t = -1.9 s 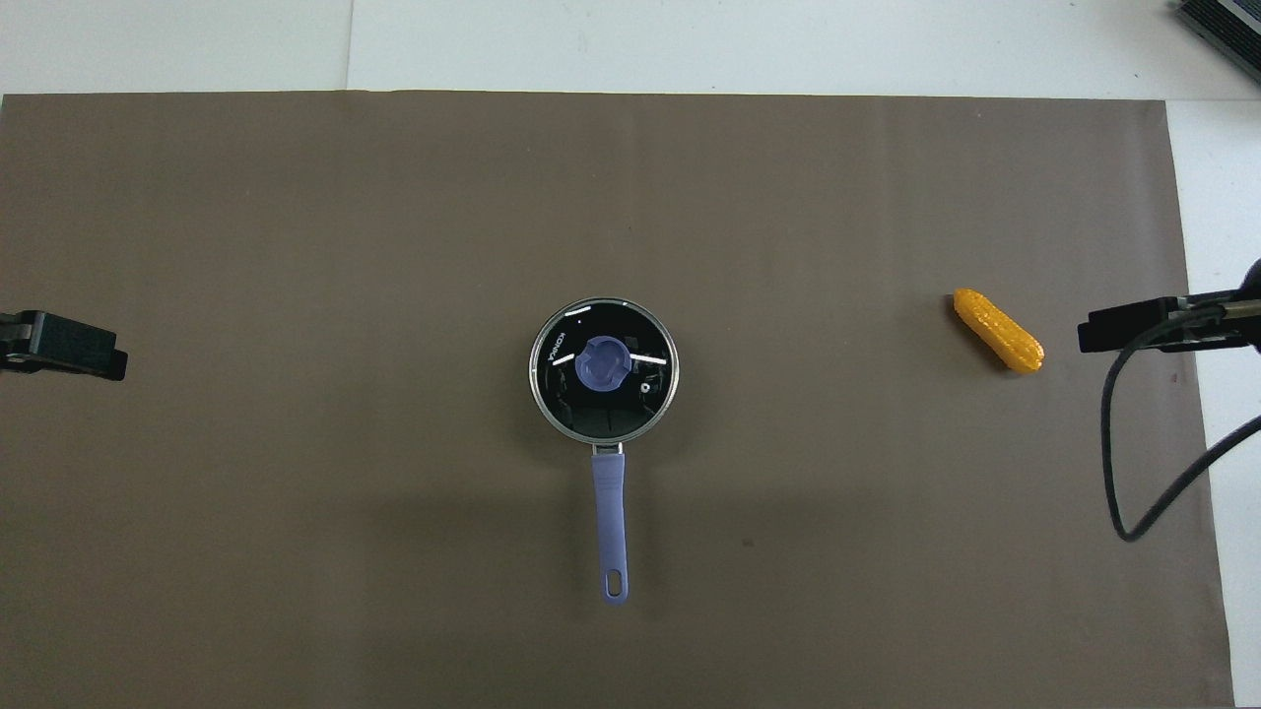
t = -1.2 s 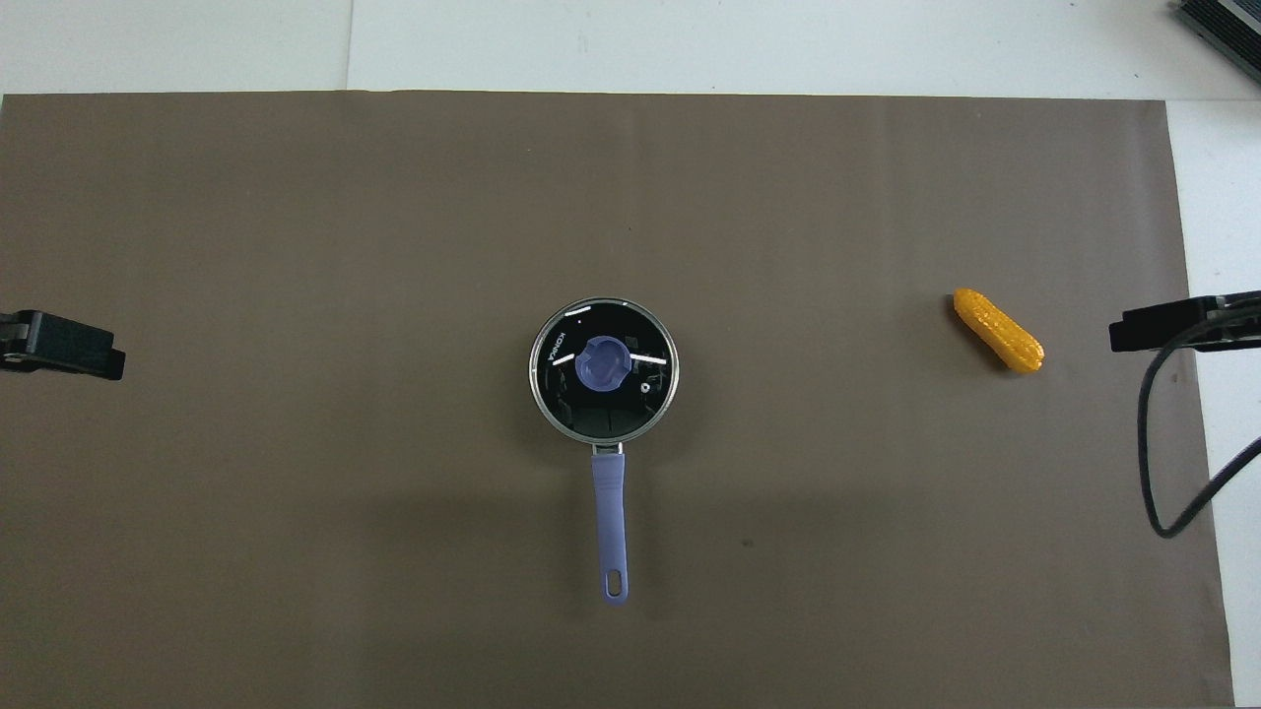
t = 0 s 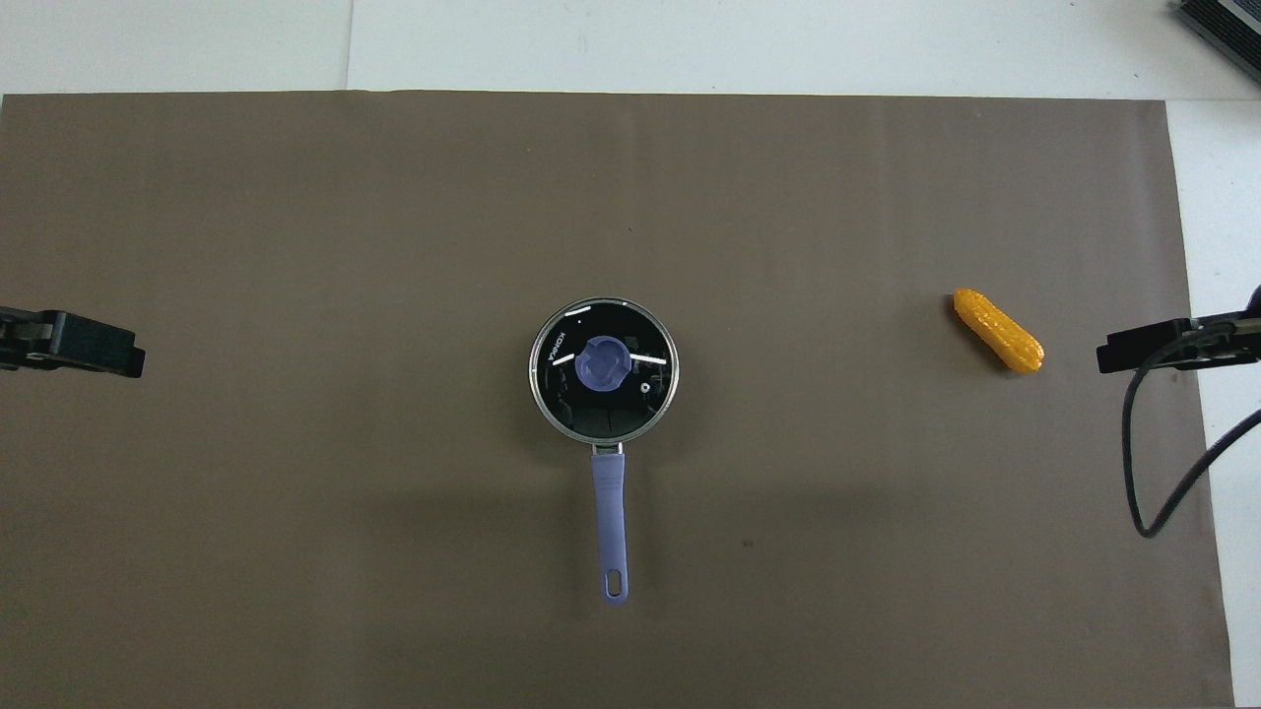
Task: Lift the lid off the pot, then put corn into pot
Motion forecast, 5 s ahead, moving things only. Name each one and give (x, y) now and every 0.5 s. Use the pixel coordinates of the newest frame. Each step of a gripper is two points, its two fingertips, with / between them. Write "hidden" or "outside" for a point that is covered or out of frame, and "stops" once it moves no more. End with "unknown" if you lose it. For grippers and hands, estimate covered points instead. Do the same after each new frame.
robot's left gripper: (139, 363)/(22, 355) (274, 356)/(171, 335) (389, 353)/(298, 327) (489, 350)/(401, 332) (576, 352)/(494, 345) (611, 358)/(533, 358) (629, 367)/(552, 367) (631, 362)/(554, 362) (627, 362)/(556, 363) (620, 363)/(568, 364) (621, 356)/(568, 360)
robot's right gripper: (1215, 351)/(1111, 360) (1133, 328)/(1053, 358) (1051, 295)/(991, 337) (1031, 294)/(985, 343) (1027, 307)/(983, 356) (1019, 306)/(975, 354) (1001, 321)/(982, 342) (983, 324)/(963, 340) (982, 323)/(962, 340) (986, 324)/(965, 339) (1012, 319)/(987, 333)

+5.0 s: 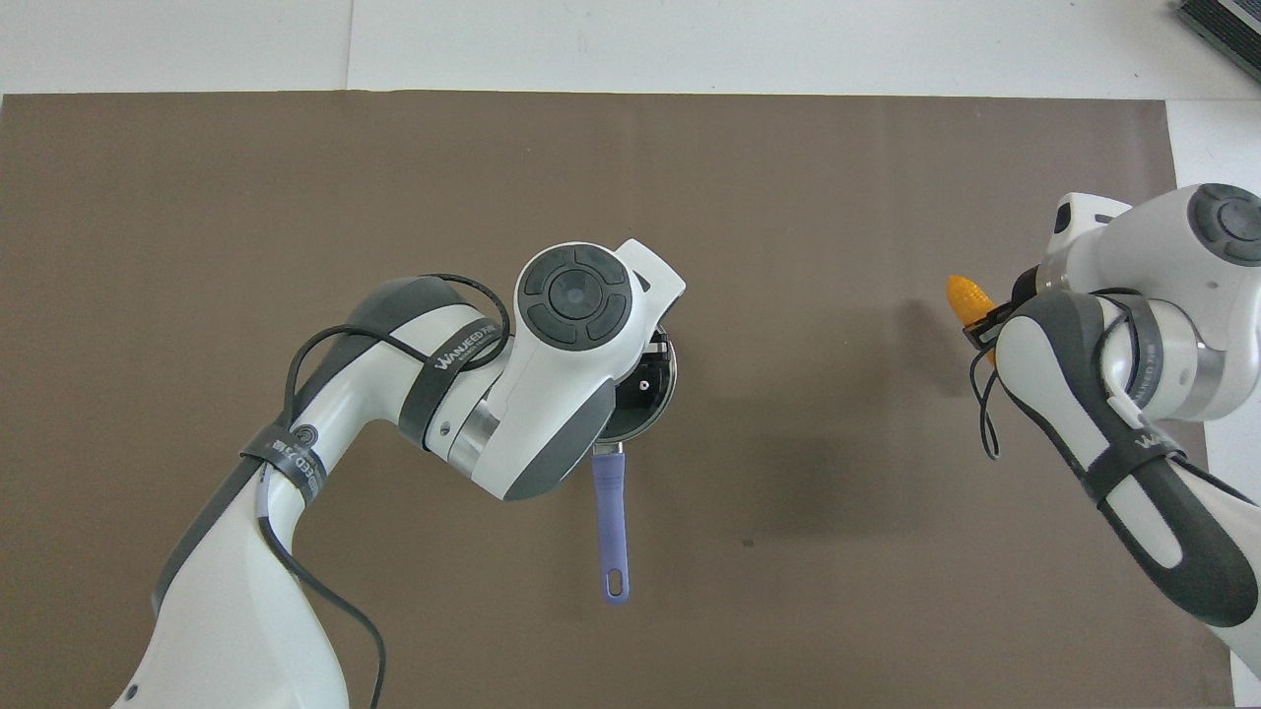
glass lid with blue knob: (599, 368) (572, 359) (438, 327) (303, 322) (232, 376) (217, 387) (205, 394) stops
yellow corn cob: (983, 323) (1009, 337) (948, 337) (794, 329) (651, 325) (612, 348) (606, 365) (603, 378) stops
robot's left gripper: (622, 358)/(568, 361) (544, 328)/(486, 331) (387, 309)/(324, 306) (251, 327)/(190, 319) (236, 379)/(179, 369) (195, 390)/(143, 380) (196, 392)/(148, 385) (206, 389)/(136, 381) (187, 363)/(113, 355) (175, 338)/(90, 339) (174, 344)/(75, 350)
robot's right gripper: (1010, 318)/(986, 332) (1011, 336)/(980, 347) (887, 333)/(853, 336) (767, 313)/(734, 312) (641, 324)/(610, 322) (622, 340)/(592, 340) (620, 362)/(591, 362) (616, 365)/(588, 366) (618, 368)/(590, 368) (636, 360)/(565, 360) (662, 326)/(586, 324)

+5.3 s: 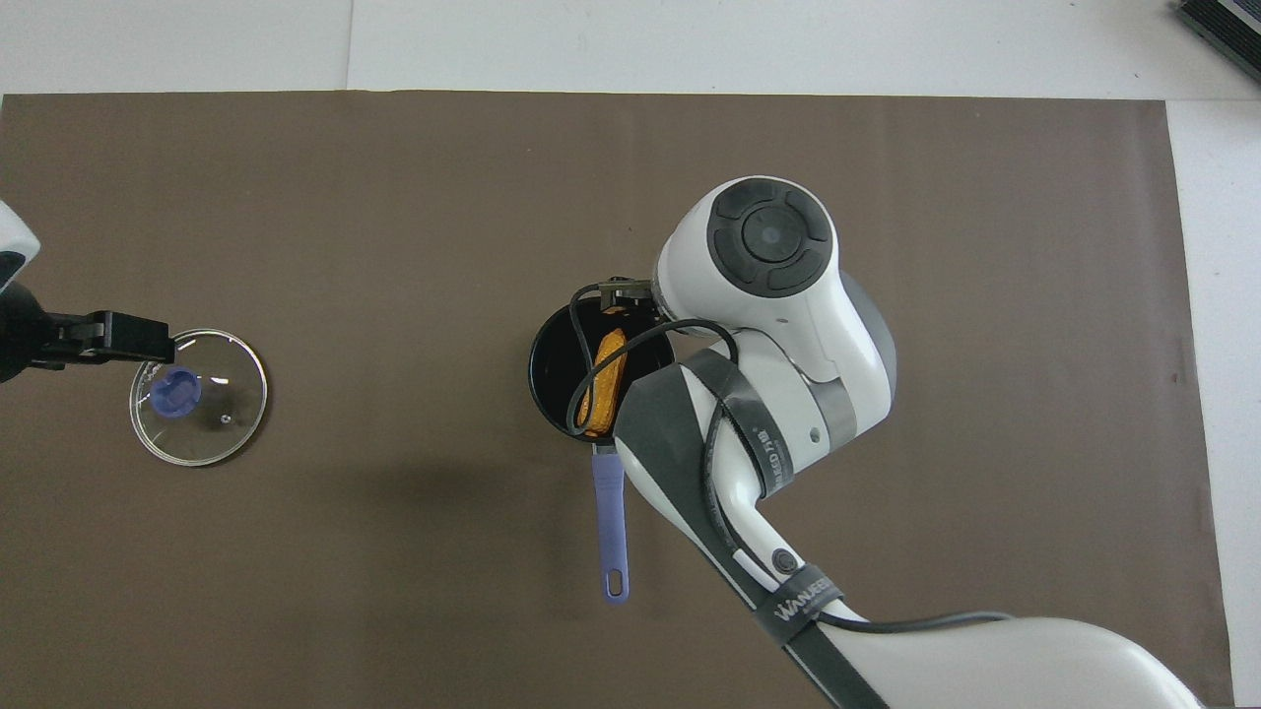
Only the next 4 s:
robot's left gripper: (158, 350)/(52, 356) (122, 364)/(7, 371) (145, 367)/(32, 371) (145, 368)/(32, 371) (128, 369)/(16, 370) (134, 371)/(24, 366) (130, 369)/(20, 361) (119, 353)/(7, 346) (120, 336)/(8, 328)
robot's right gripper: (722, 306)/(641, 303) (858, 276)/(769, 275) (1020, 272)/(922, 274) (1128, 296)/(1020, 299) (1238, 331)/(1122, 333) outside/(1146, 352) outside/(1159, 355) stops

